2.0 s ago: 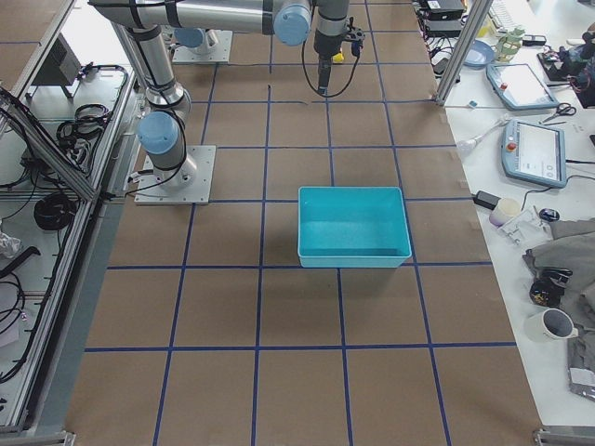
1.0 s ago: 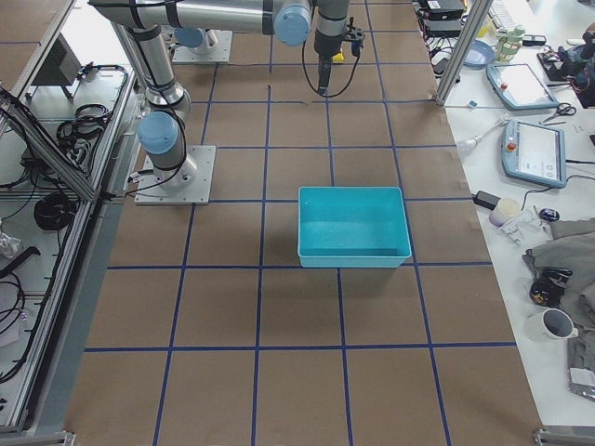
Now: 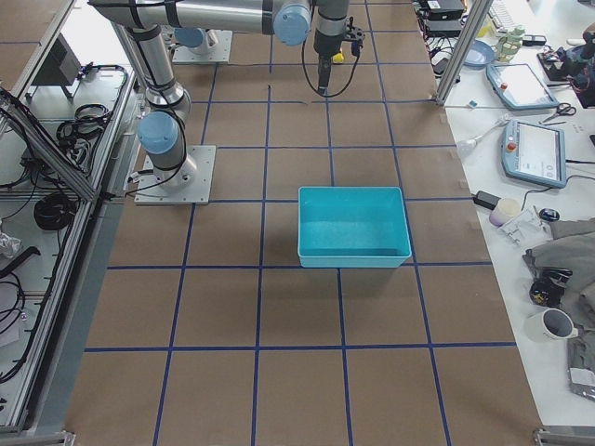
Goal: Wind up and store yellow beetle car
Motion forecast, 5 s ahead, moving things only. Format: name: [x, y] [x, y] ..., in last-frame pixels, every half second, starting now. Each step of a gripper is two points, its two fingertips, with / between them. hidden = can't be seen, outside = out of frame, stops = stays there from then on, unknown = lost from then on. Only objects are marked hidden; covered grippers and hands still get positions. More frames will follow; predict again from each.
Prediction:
robot's left gripper: outside outside outside outside [334, 6]/[318, 12] [346, 28]/[325, 29] [349, 41]/[329, 41] [349, 48]/[331, 48] [349, 49]/[331, 49] [346, 52]/[330, 51] [347, 55]/[331, 55]

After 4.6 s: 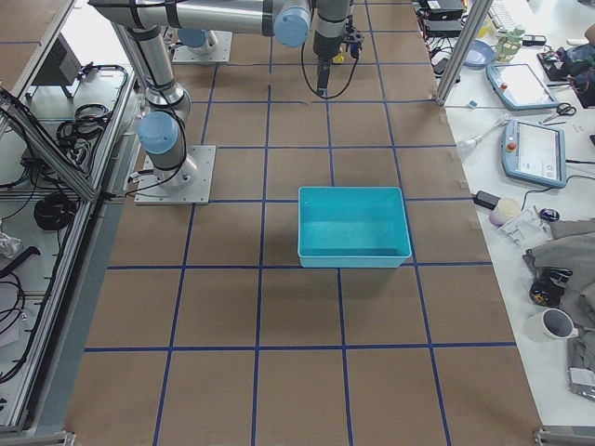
robot's left gripper: [347, 52]/[330, 52] [347, 55]/[331, 55] [345, 55]/[332, 55] [342, 55]/[332, 55] [342, 51]/[333, 51] [342, 49]/[333, 49] [342, 45]/[333, 45] [341, 40]/[332, 40] [340, 36]/[331, 36] stops

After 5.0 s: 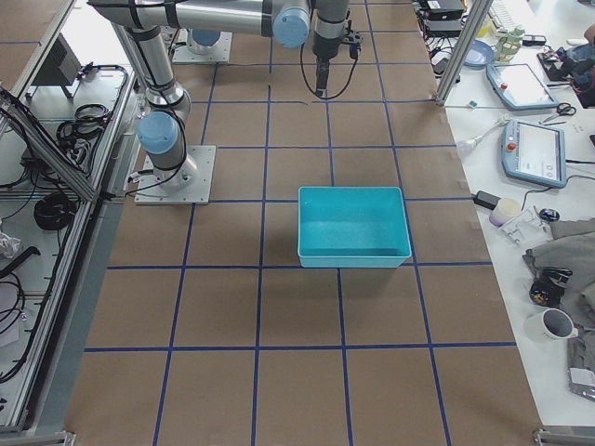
robot's left gripper: [341, 33]/[329, 33] [343, 31]/[329, 31] [346, 25]/[331, 27] [345, 11]/[330, 16] outside/[325, 3] outside outside stops
robot's right gripper: [319, 77]/[319, 96] [319, 77]/[319, 96] [320, 78]/[319, 96] [321, 82]/[325, 101] [328, 91]/[336, 110] [335, 115]/[352, 131] [335, 149]/[357, 160] [339, 162]/[363, 170] [344, 167]/[368, 173] [340, 177]/[364, 183] [336, 183]/[359, 189]

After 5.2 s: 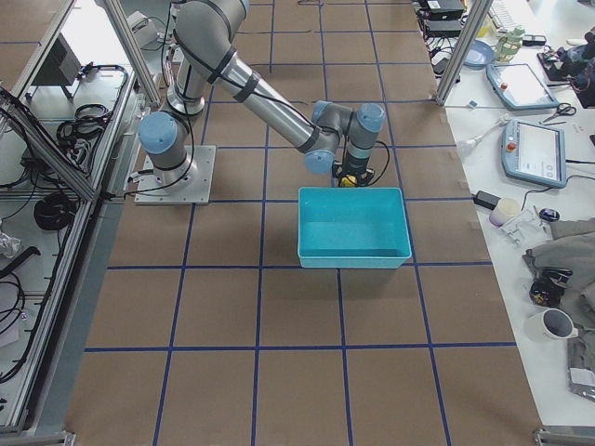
yellow beetle toy car: [349, 185] [353, 181] [358, 176] [363, 172] [358, 193] [354, 214] [351, 230] stops
robot's right gripper: [339, 185]/[356, 189] [346, 178]/[358, 181] [357, 148]/[370, 150] [355, 168]/[370, 172] [347, 203]/[361, 207] [344, 220]/[357, 224] [344, 225]/[358, 229] [345, 209]/[373, 218] [347, 178]/[368, 196] [353, 146]/[359, 170] [356, 124]/[352, 146]

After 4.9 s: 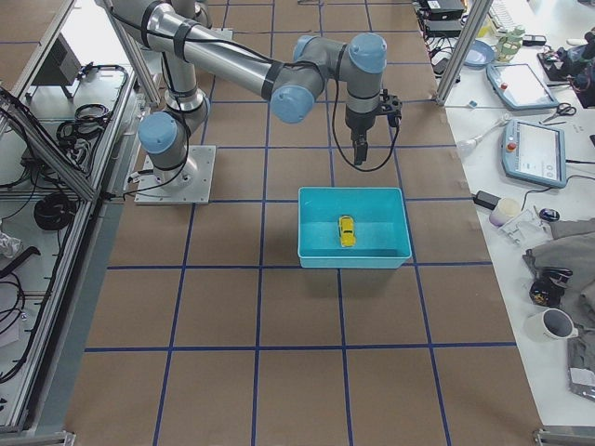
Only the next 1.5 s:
robot's right gripper: [356, 130]/[354, 152] [353, 98]/[348, 117] [341, 76]/[338, 93] [335, 71]/[335, 88]

